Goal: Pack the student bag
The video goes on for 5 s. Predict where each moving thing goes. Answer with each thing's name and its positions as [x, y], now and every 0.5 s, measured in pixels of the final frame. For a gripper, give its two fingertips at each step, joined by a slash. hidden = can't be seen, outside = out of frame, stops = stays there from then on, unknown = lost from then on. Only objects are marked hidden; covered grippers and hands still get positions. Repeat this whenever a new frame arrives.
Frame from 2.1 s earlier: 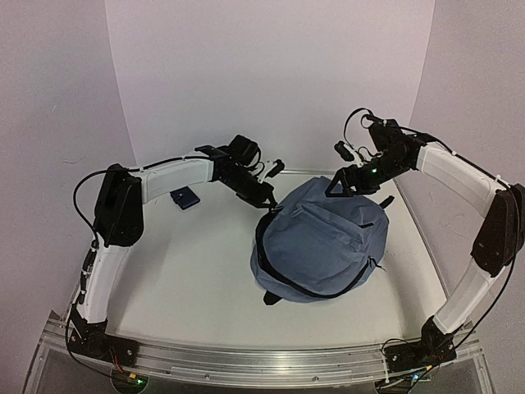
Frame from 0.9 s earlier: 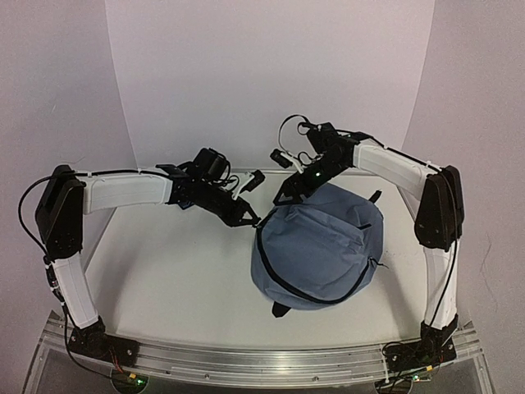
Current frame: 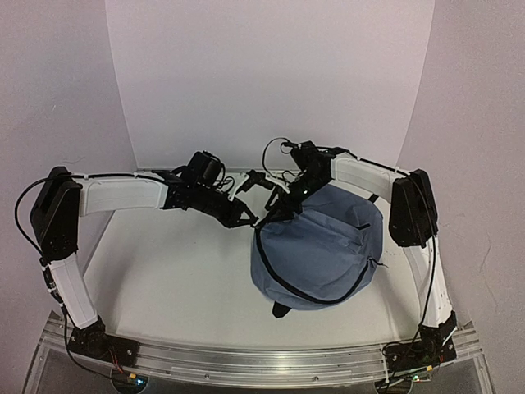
blue-gray backpack: [317, 248] [317, 248] [317, 248] [312, 241] [311, 242] [314, 252] [313, 258] [313, 259] [310, 257] [312, 254] [315, 250]
robot's left gripper: [255, 221]/[255, 221] [254, 221]/[254, 221] [253, 221]/[253, 221] [254, 225]/[254, 225] [248, 239]/[248, 239] [226, 222]/[226, 222] [230, 219]/[230, 219] [230, 218]/[230, 218] [228, 220]/[228, 220] [248, 239]/[249, 239] [267, 264]/[268, 264]
robot's right gripper: [266, 221]/[267, 210] [266, 222]/[266, 213] [267, 222]/[267, 218] [266, 209]/[266, 209] [279, 192]/[279, 192] [297, 203]/[298, 203] [267, 191]/[275, 182] [248, 221]/[252, 210] [251, 211]/[251, 211] [260, 196]/[260, 196] [266, 194]/[266, 194]

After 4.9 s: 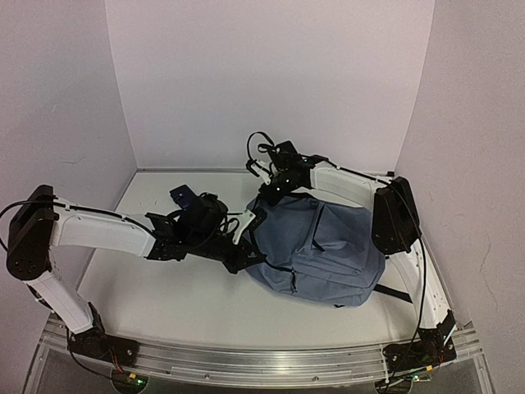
robot's left gripper: [264, 261]/[264, 261] [287, 275]/[287, 275] [260, 263]/[260, 264] [262, 266]/[262, 266] [269, 271]/[269, 271] [272, 275]/[272, 275] [285, 282]/[285, 283] [305, 292]/[305, 292] [283, 263]/[297, 277] [235, 217]/[259, 221] [225, 243]/[248, 244]
robot's right gripper: [266, 195]/[266, 195] [269, 199]/[269, 199] [268, 200]/[281, 190] [254, 203]/[268, 200] [247, 241]/[259, 237] [251, 244]/[251, 244] [249, 241]/[249, 241] [245, 241]/[245, 241] [240, 215]/[259, 212] [330, 183]/[352, 183] [346, 217]/[367, 212]

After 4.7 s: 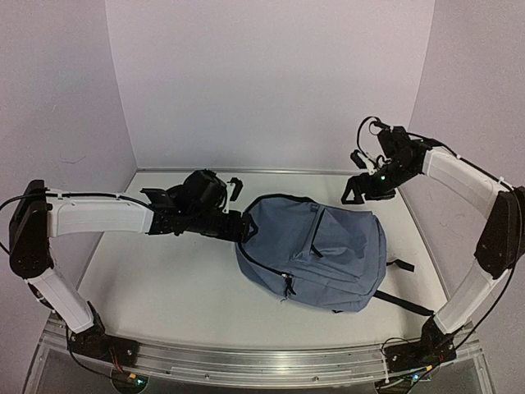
blue-gray backpack: [312, 254] [310, 253] [309, 252] [307, 254] [298, 257] [294, 259] [289, 258] [281, 256] [277, 253] [281, 252] [287, 252]
robot's left gripper: [233, 228]/[256, 231] [221, 243]/[243, 243] [224, 217]/[246, 216] [238, 229]/[239, 229] [263, 284]/[266, 285] [256, 268]/[272, 271] [229, 262]/[245, 258] [238, 196]/[254, 191] [209, 260]/[228, 253] [229, 247]/[240, 243] [225, 242]/[235, 238]
robot's right gripper: [342, 201]/[364, 197] [346, 221]/[366, 216] [354, 226]/[377, 222] [349, 240]/[366, 239] [305, 204]/[320, 204] [299, 199]/[317, 195] [325, 226]/[337, 223] [317, 243]/[329, 238] [309, 219]/[324, 214] [319, 245]/[333, 241] [286, 215]/[302, 200]

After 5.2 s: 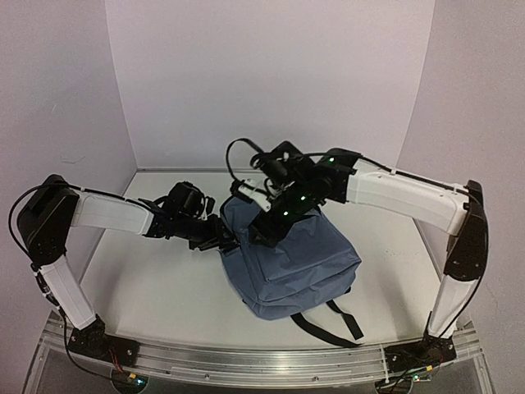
blue-gray backpack: [287, 252] [287, 252] [287, 252] [288, 251] [287, 252] [288, 251] [289, 250] [290, 248] [293, 248] [296, 249] [299, 250]
robot's left gripper: [223, 242]/[233, 238] [222, 241]/[232, 236] [222, 240]/[231, 235] [223, 238]/[228, 236] [220, 240]/[220, 240] [213, 239]/[213, 239] [207, 236]/[225, 230] [213, 189]/[233, 183] [225, 226]/[226, 226] [250, 277]/[253, 277] [184, 208]/[207, 196]
robot's right gripper: [251, 240]/[266, 220] [245, 250]/[258, 228] [253, 236]/[258, 227] [260, 223]/[260, 223] [290, 214]/[290, 214] [319, 207]/[319, 207] [323, 207]/[323, 207] [319, 208]/[319, 208] [310, 192]/[310, 192] [292, 193]/[300, 191] [298, 161]/[322, 156]

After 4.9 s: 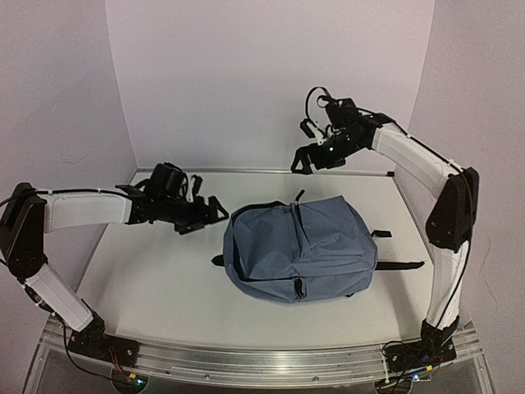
navy snap wallet: hidden [185, 197] [185, 197] [185, 197] [185, 197] [185, 196] [186, 195] [184, 193] [205, 183] [252, 175] [270, 177]
robot's left gripper: [204, 226]/[228, 217] [160, 209]/[177, 193] [166, 205]/[171, 196] [169, 200]/[171, 195] [171, 194]/[171, 192] [172, 191]/[172, 189] [174, 192]/[175, 189] [175, 192]/[175, 192] [179, 154]/[179, 154] [247, 160]/[246, 160] [261, 158]/[261, 158]
robot's right gripper: [293, 170]/[317, 165] [315, 176]/[340, 170] [329, 192]/[352, 183] [327, 197]/[349, 188] [326, 197]/[348, 189] [325, 199]/[346, 190] [323, 201]/[344, 193] [322, 195]/[343, 188] [310, 173]/[330, 170] [291, 170]/[303, 178] [280, 167]/[288, 175]

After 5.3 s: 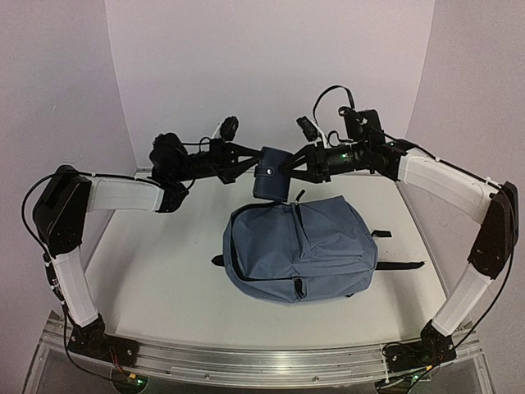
navy snap wallet: [273, 174] [278, 175] [276, 181] [273, 188] [267, 196] [265, 199] [263, 201] [269, 212] [288, 224] [307, 236] [316, 236]
robot's left gripper: [262, 155]/[262, 155] [247, 171]/[250, 159] [264, 202]/[266, 197] [266, 198]/[266, 197] [261, 209]/[262, 207] [260, 210]/[261, 209] [256, 211]/[257, 209] [262, 224]/[264, 223] [289, 242]/[291, 240] [299, 244]/[301, 242] [308, 236]/[309, 233]
robot's right gripper: [280, 170]/[284, 173] [287, 172]/[287, 172] [285, 178]/[285, 179] [282, 181]/[283, 184] [304, 191]/[319, 189] [300, 232]/[316, 222] [307, 232]/[308, 231] [321, 214]/[321, 214] [319, 216]/[319, 216] [318, 223]/[318, 223] [315, 222]/[315, 222]

